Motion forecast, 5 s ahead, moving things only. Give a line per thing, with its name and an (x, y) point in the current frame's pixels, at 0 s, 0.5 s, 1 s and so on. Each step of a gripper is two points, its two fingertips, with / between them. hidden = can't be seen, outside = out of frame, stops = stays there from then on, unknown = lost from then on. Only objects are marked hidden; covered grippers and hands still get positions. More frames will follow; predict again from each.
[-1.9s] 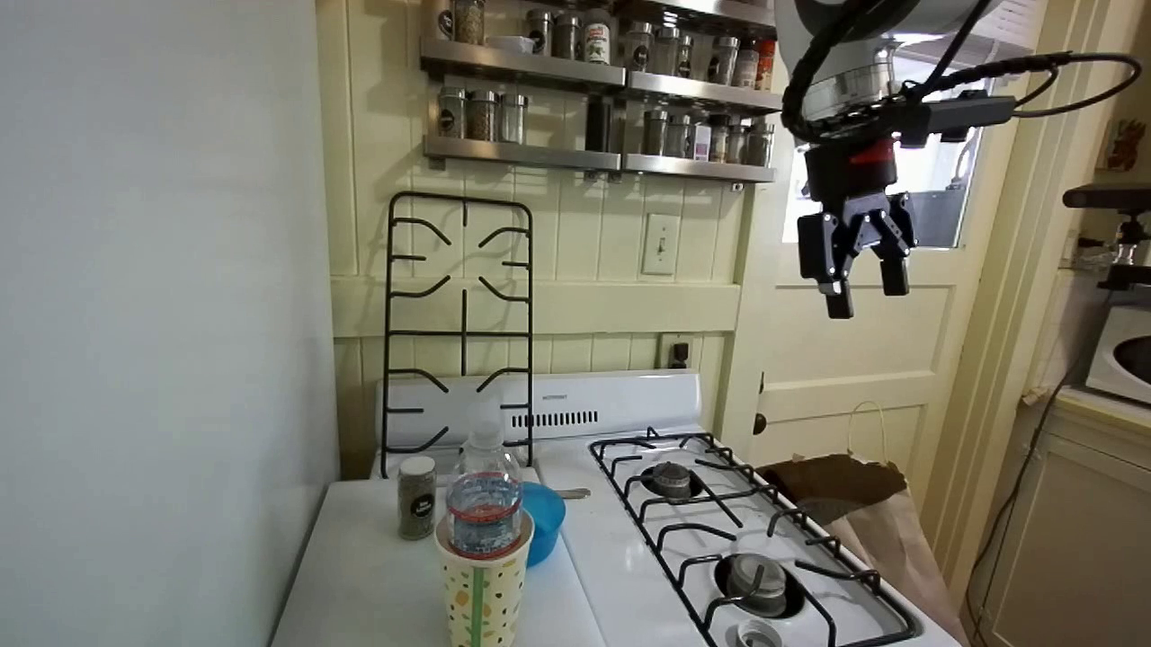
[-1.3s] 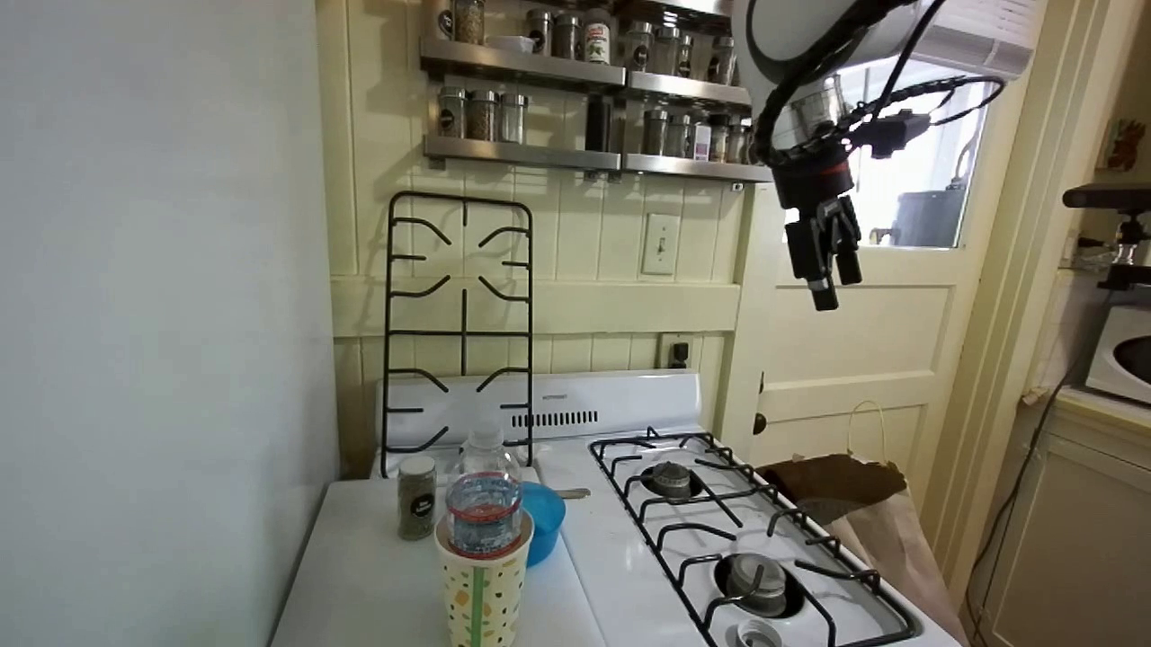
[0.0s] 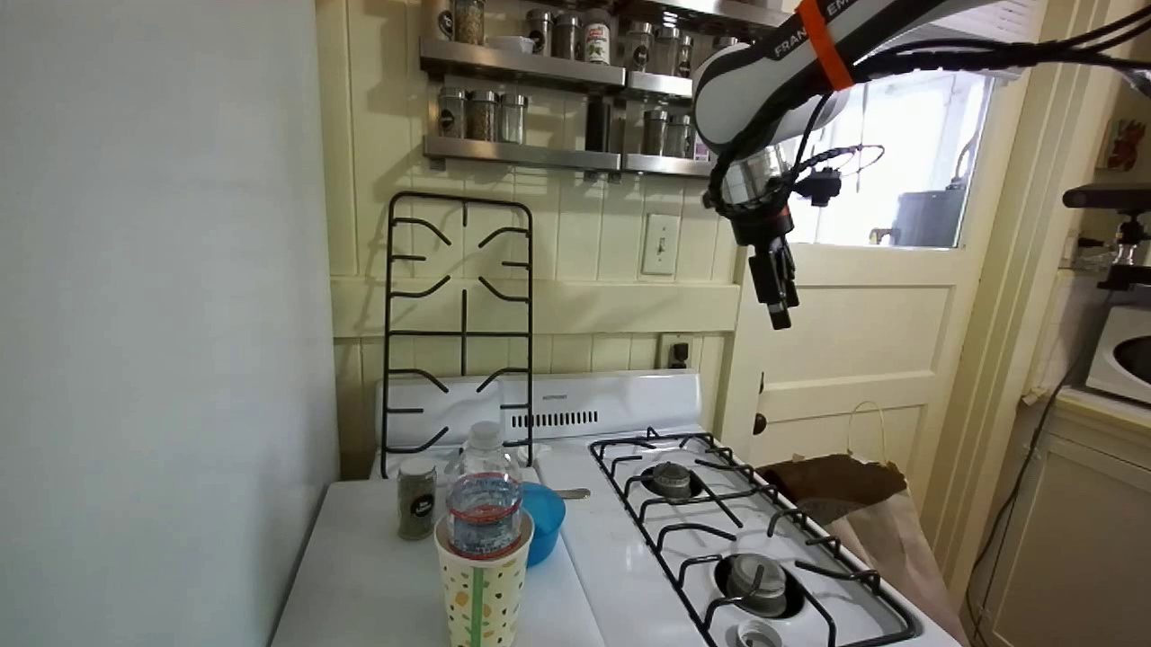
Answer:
gripper: (793, 307)/(786, 327) (790, 309)/(784, 330) (737, 403)/(751, 427) (685, 448)/(719, 473) (680, 452)/(715, 476) (652, 434)/(683, 463) (582, 403)/(596, 440) (547, 413)/(549, 453) (547, 427)/(550, 464) (520, 450)/(524, 482) (503, 465)/(507, 495)

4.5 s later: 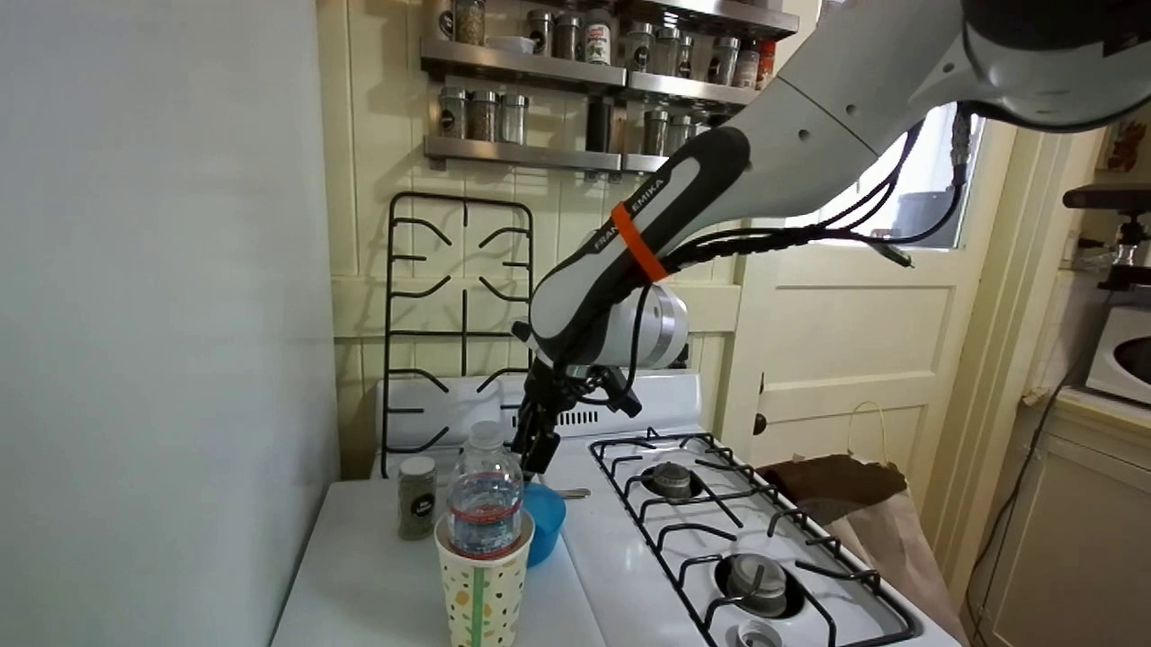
metal spoon: (523, 492) (523, 492) (523, 492) (523, 492) (523, 492) (523, 492) (523, 492) (523, 492) (517, 485) (485, 423) (461, 344)
gripper: (517, 452)/(521, 484) (504, 466)/(508, 496) (530, 475)/(535, 500) (525, 476)/(531, 502) (517, 455)/(522, 480) (536, 453)/(540, 475) (527, 469)/(532, 490) (524, 490)/(526, 500) (517, 492)/(518, 495) (489, 424)/(490, 428) (460, 351)/(458, 355)

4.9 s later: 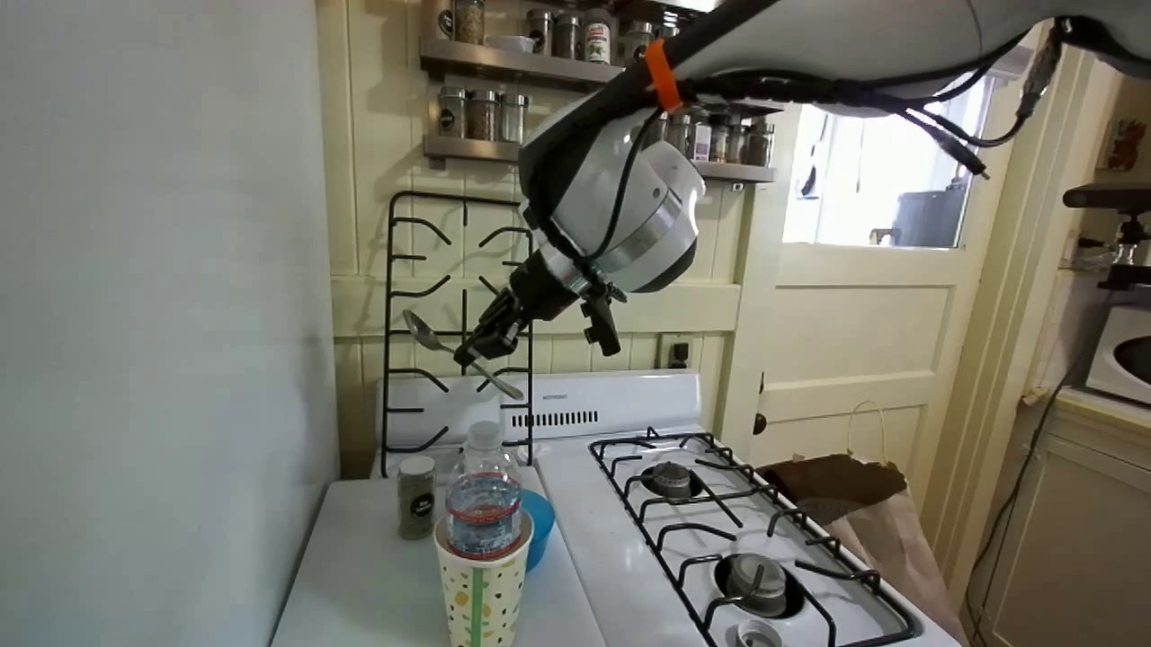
metal spoon: (460, 354) (462, 280) (489, 280) (527, 323) (537, 329) (573, 319) (588, 315) (588, 313) (578, 333) (555, 351) (523, 367)
gripper: (461, 362)/(461, 366) (459, 281)/(456, 284) (488, 263)/(486, 267) (528, 331)/(526, 336) (533, 334)/(531, 339) (570, 325)/(569, 329) (587, 318)/(585, 321) (586, 317)/(585, 320) (578, 325)/(577, 326) (546, 366)/(545, 366) (523, 377)/(522, 377)

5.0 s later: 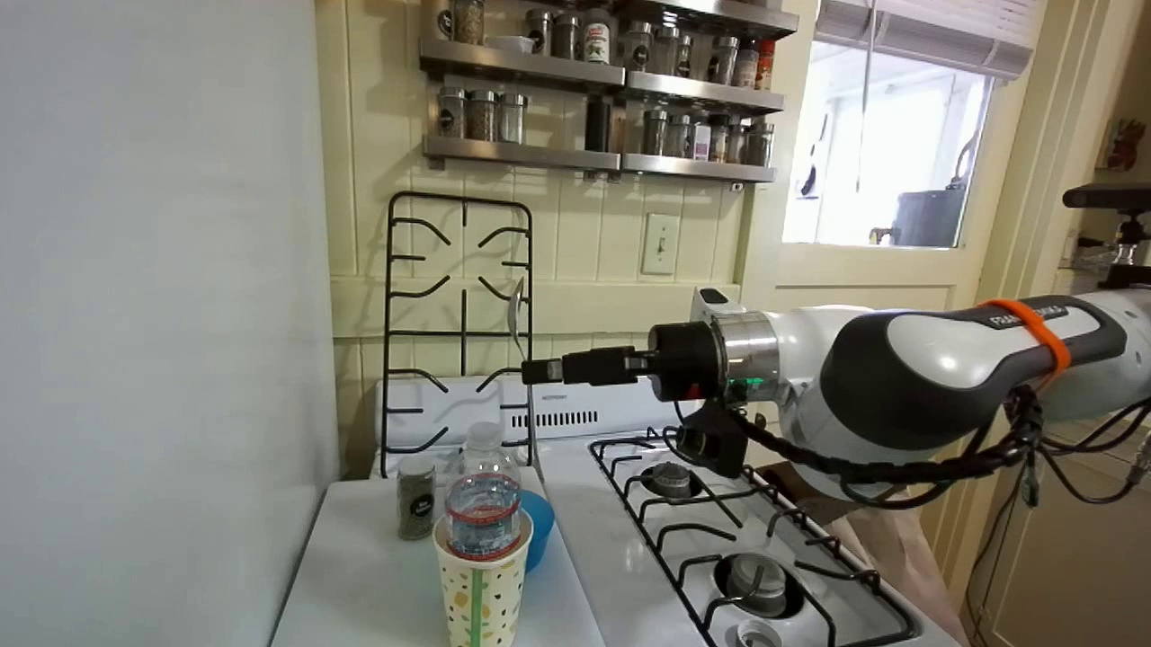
metal spoon: (523, 367) (519, 378) (516, 388) (517, 400) (527, 404) (519, 400) (528, 411) (544, 408) (565, 388) (575, 388) (565, 392)
gripper: (523, 377)/(522, 377) (525, 395)/(525, 395) (494, 392)/(493, 392) (518, 407)/(518, 407) (526, 408)/(526, 409) (515, 402)/(514, 403) (523, 430)/(523, 432) (543, 412)/(543, 413) (561, 390)/(562, 392) (574, 384)/(575, 385) (566, 393)/(567, 394)

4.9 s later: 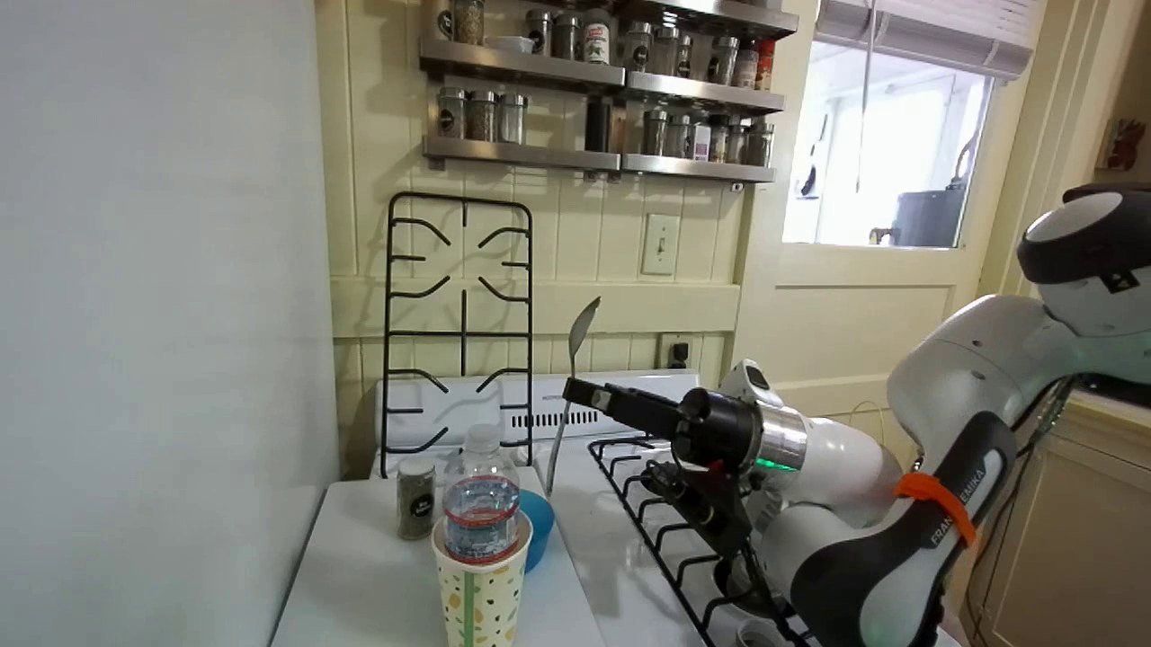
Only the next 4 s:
metal spoon: (568, 394) (555, 387) (547, 397) (540, 405) (533, 412) (527, 430) (523, 468) (522, 483) (522, 483)
gripper: (567, 391)/(568, 393) (550, 388)/(552, 391) (543, 399)/(544, 403) (531, 407)/(533, 410) (526, 413)/(528, 416) (523, 421)/(524, 424) (520, 424)/(529, 438) (543, 404)/(554, 435) (539, 325)/(534, 366)

